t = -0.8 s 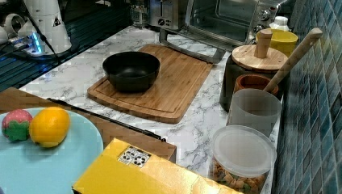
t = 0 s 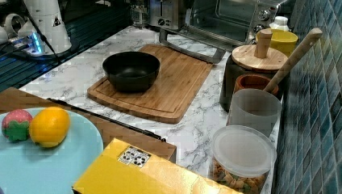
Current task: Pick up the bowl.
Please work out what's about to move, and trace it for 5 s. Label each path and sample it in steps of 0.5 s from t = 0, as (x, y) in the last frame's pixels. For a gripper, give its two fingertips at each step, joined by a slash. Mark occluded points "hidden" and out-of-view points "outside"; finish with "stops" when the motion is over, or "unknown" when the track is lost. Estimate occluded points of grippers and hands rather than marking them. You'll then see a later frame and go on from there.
black bowl: (131, 71) (131, 71) (131, 71) (131, 71) (131, 71) (131, 71) (131, 71) (133, 71) (135, 71) (138, 70) (144, 66)
black robot gripper: outside outside (129, 46)/(137, 45) (118, 58)/(130, 55) (106, 71)/(123, 65) (103, 77)/(120, 71) (100, 83)/(118, 77) (101, 83)/(117, 78) (106, 80)/(117, 76) (110, 76)/(116, 74) (118, 69)/(120, 68)

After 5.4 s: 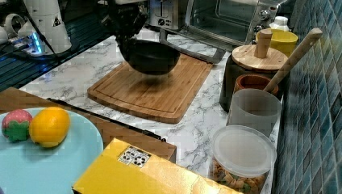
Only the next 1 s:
black bowl: (152, 57) (166, 36) (175, 23)
black robot gripper: (127, 61)/(129, 59) (142, 40)/(145, 39) (152, 28)/(154, 27)

